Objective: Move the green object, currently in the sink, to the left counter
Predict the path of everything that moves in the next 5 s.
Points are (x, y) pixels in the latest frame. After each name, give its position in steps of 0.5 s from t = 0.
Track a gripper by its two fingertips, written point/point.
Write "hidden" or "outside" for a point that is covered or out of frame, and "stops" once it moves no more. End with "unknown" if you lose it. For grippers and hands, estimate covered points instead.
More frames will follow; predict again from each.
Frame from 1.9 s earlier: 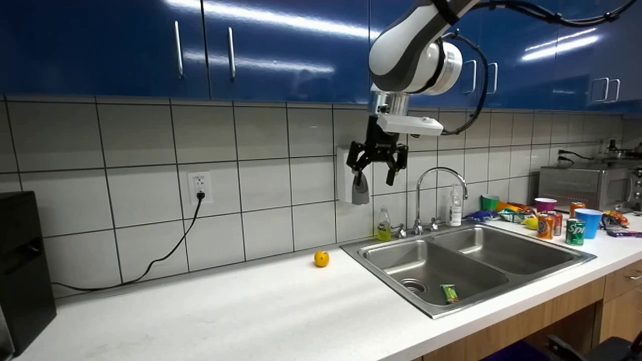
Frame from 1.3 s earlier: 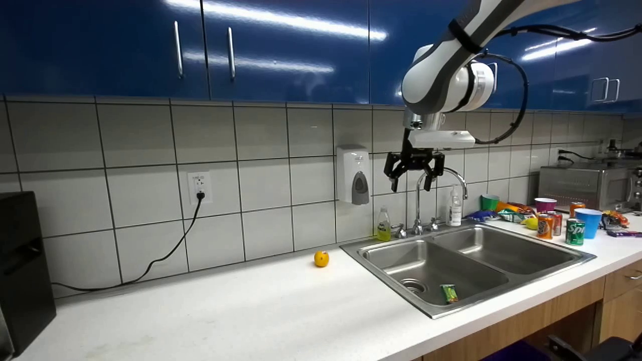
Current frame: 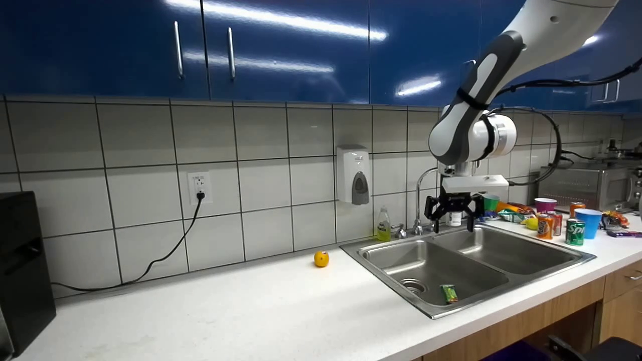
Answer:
gripper: (468, 230)/(438, 232) (472, 243)/(443, 247) (471, 254)/(443, 258) (470, 268)/(443, 272) (467, 275)/(441, 280) (465, 281)/(440, 286) (464, 281)/(439, 286) (465, 282)/(440, 287) (468, 283)/(443, 288) (466, 287)/(441, 292) (464, 287)/(440, 292)

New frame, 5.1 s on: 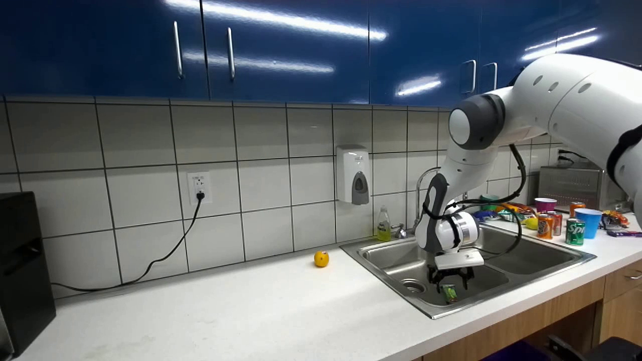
green snack bar: (449, 294) (449, 294) (449, 294) (449, 294) (449, 294) (450, 294) (451, 293) (450, 288) (444, 273) (443, 265) (441, 257)
gripper: (464, 288)/(440, 292) (465, 289)/(441, 293) (465, 290)/(442, 294) (467, 293)/(443, 297) (465, 293)/(441, 297) (462, 295)/(444, 298) (458, 295)/(448, 297) (455, 289)/(445, 291) (449, 275)/(439, 276) (448, 266)/(438, 267) (446, 259)/(435, 261)

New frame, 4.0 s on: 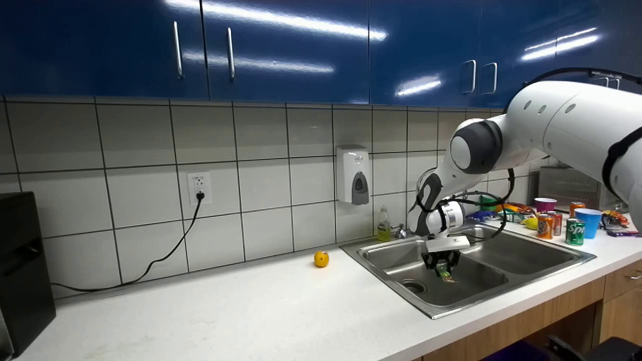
green snack bar: (444, 273) (443, 265) (441, 257) (440, 253) (438, 250) (433, 255) (426, 262) (418, 268) (405, 277) (387, 288) (370, 301)
gripper: (449, 275)/(439, 276) (448, 266)/(438, 267) (446, 259)/(435, 261) (445, 253)/(434, 255) (443, 252)/(432, 254) (438, 256)/(427, 259) (428, 260)/(417, 264) (418, 266)/(408, 271) (405, 274)/(395, 279) (387, 285)/(379, 291) (372, 298)/(365, 307)

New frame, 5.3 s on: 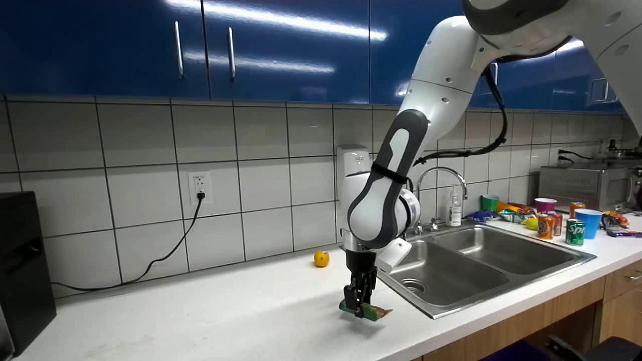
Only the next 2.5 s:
green snack bar: (364, 310) (358, 324) (356, 330) stops
gripper: (365, 308)/(359, 317) (360, 322)/(354, 331) (357, 325)/(351, 335) (358, 315)/(345, 334) (357, 298)/(344, 317) (364, 281)/(351, 298)

